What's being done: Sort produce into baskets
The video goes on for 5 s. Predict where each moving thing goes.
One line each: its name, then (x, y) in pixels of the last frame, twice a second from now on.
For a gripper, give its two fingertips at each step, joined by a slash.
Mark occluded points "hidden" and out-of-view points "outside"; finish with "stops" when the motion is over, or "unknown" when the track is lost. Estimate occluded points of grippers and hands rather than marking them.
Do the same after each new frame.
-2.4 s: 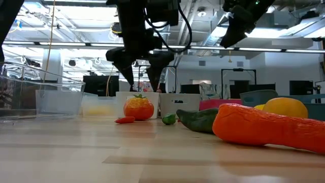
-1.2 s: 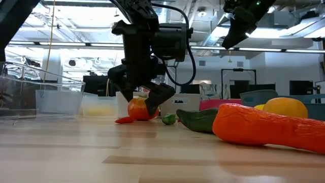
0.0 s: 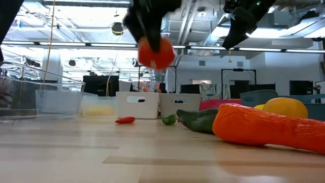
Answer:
robot's left gripper: (147, 55)/(155, 54) outside outside outside outside outside outside outside outside outside (150, 50)/(147, 42)
robot's right gripper: (222, 47)/(226, 49) (224, 48)/(227, 50) (223, 48)/(227, 50) (223, 48)/(227, 50) (223, 48)/(227, 50) (223, 48)/(227, 50) (223, 48)/(227, 50) (225, 42)/(225, 50) (253, 28)/(238, 44) (298, 38)/(261, 57) (309, 89)/(266, 90)

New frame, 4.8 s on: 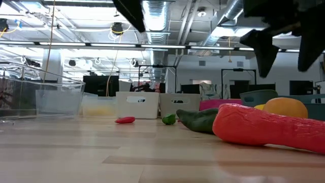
orange fruit: (285, 115) (288, 115) (295, 110) (273, 86) (206, 58) (177, 58) (180, 68) (181, 70) (179, 79) (176, 93) (180, 102)
robot's left gripper: (143, 32)/(141, 22) (150, 65)/(148, 60) (153, 65)/(150, 59) (143, 32)/(140, 19) (123, 22)/(119, 12) (108, 34)/(104, 22) (118, 36)/(113, 22) stops
robot's right gripper: (302, 71)/(262, 77) (305, 113)/(265, 106) (310, 127)/(277, 118) (283, 95)/(256, 93) (195, 60)/(189, 58) (165, 57)/(169, 56) (172, 71)/(179, 69) (172, 71)/(179, 70) (170, 71)/(177, 70) (167, 69)/(175, 71) (173, 69)/(181, 70)

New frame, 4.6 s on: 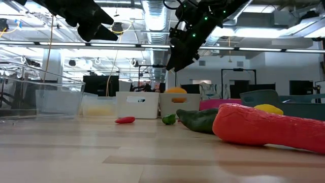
orange fruit: (176, 96) (181, 104) (184, 109) stops
yellow lemon: (267, 114) (267, 114) (267, 114) (267, 114) (267, 114) (267, 114) (250, 103) (218, 84) (180, 73) (181, 74) (181, 75)
robot's right gripper: (167, 69)/(176, 71) (178, 65)/(183, 66) (211, 49)/(209, 55) (261, 68)/(242, 74) (274, 102)/(247, 101) (282, 119)/(255, 113) (275, 117)/(259, 113) (221, 85)/(211, 83) (179, 77)/(178, 73) (180, 80)/(182, 76) (179, 78)/(183, 74)

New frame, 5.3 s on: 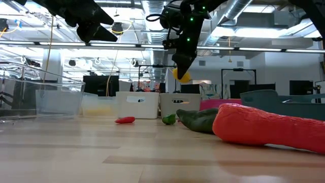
yellow lemon: (181, 75) (175, 96) hidden hidden hidden hidden hidden hidden hidden hidden hidden
dark green cucumber: (207, 121) (207, 121) (207, 121) (207, 121) (207, 121) (207, 121) (208, 121) (208, 121) (197, 102) (185, 83) (152, 76)
robot's left gripper: (117, 39)/(113, 24) (117, 39)/(113, 24) (119, 33)/(120, 16) (147, 27)/(147, 11) (194, 44)/(188, 35) (202, 92)/(189, 96) (202, 112)/(193, 121) (196, 124)/(189, 130) (189, 127)/(185, 129) (172, 92)/(171, 92) (145, 79)/(145, 80)
robot's right gripper: (179, 78)/(183, 74) (179, 79)/(183, 74) (183, 59)/(188, 55) (196, 19)/(199, 23) (219, 18)/(221, 26) (243, 22)/(242, 33) (254, 31)/(252, 43) (256, 30)/(254, 43) (253, 26)/(251, 40) stops

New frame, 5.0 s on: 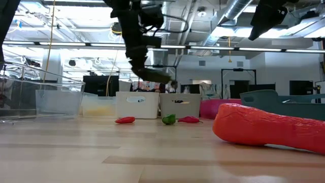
dark green cucumber: (152, 76) (143, 80) hidden hidden hidden hidden hidden hidden hidden hidden hidden
small green pod: hidden hidden hidden hidden hidden hidden hidden hidden (200, 84) (158, 70) (154, 70)
robot's left gripper: (145, 79)/(145, 80) (135, 82)/(136, 83) (134, 81)/(134, 83) (134, 81)/(135, 84) (134, 81)/(136, 84) (134, 81)/(136, 84) (134, 81)/(136, 84) (134, 81)/(135, 84) (132, 56)/(132, 57) (120, 29)/(122, 27) (121, 24)/(121, 19)
robot's right gripper: (252, 26)/(250, 40) (252, 26)/(250, 40) (252, 25)/(250, 40) (257, 57)/(253, 63) (271, 110)/(279, 107) (283, 132)/(290, 126) (293, 132)/(295, 129) (288, 128)/(289, 127) (194, 84)/(195, 84) (150, 63)/(152, 64) (150, 64)/(152, 65)

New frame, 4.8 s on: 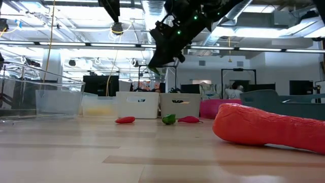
small red chili pepper: (125, 120) (125, 120) (125, 120) (125, 120) (125, 120) (125, 120) (131, 110) (144, 85) (147, 75) hidden hidden
robot's left gripper: (117, 22)/(118, 17) (132, 36)/(132, 31) (128, 80)/(132, 79) (129, 97)/(133, 97) (127, 118)/(131, 121) (127, 121)/(129, 122) (128, 120)/(129, 120) (148, 90)/(149, 90) (147, 75)/(148, 75) (144, 75)/(146, 77) (143, 75)/(147, 77)
robot's right gripper: (150, 65)/(151, 66) (149, 63)/(154, 66) (172, 32)/(176, 36) outside/(191, 2) outside outside/(189, 7) (203, 27)/(200, 33) (215, 62)/(211, 65) (223, 77)/(218, 78) (229, 84)/(221, 85) (249, 98)/(237, 99)

